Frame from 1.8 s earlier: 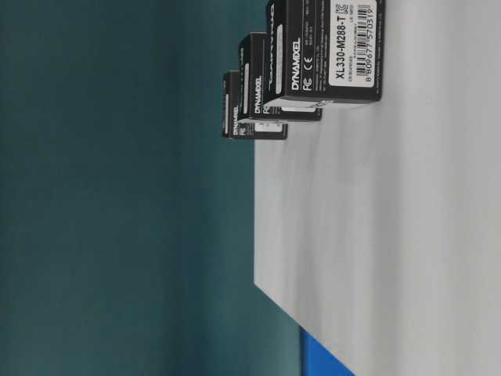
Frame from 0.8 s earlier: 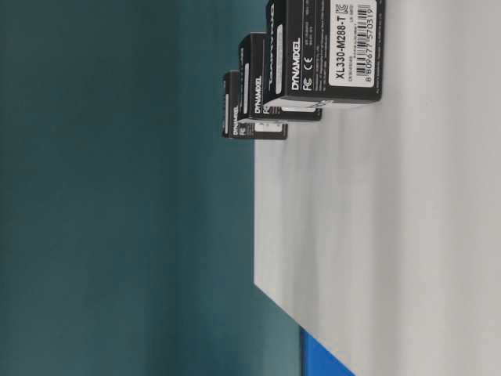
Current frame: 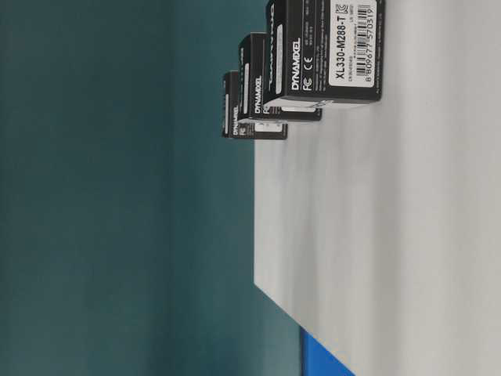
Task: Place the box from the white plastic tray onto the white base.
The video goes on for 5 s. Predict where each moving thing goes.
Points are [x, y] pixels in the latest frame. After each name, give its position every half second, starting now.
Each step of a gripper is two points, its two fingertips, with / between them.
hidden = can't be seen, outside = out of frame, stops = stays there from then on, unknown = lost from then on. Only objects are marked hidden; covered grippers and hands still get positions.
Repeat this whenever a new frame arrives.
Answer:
black Dynamixel box: hidden hidden hidden hidden hidden hidden hidden hidden [344, 22] [381, 28] [400, 26]
black robot gripper: outside outside outside outside outside outside outside outside [270, 6]/[278, 0] [296, 13]/[310, 1] [303, 14]/[322, 1]

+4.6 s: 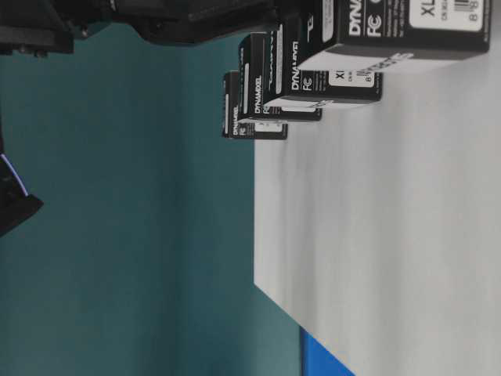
black Dynamixel box: [395, 30] [401, 25] [408, 21] [411, 19] [411, 18] [402, 22] [396, 25] [400, 26] stops
black robot gripper: [305, 16]/[321, 2] [303, 13]/[323, 1] [300, 10]/[324, 0] [302, 10]/[326, 0] [306, 11]/[328, 0] [307, 23]/[329, 1] [308, 31]/[330, 1] [299, 27]/[317, 1] [180, 54]/[171, 18] outside outside

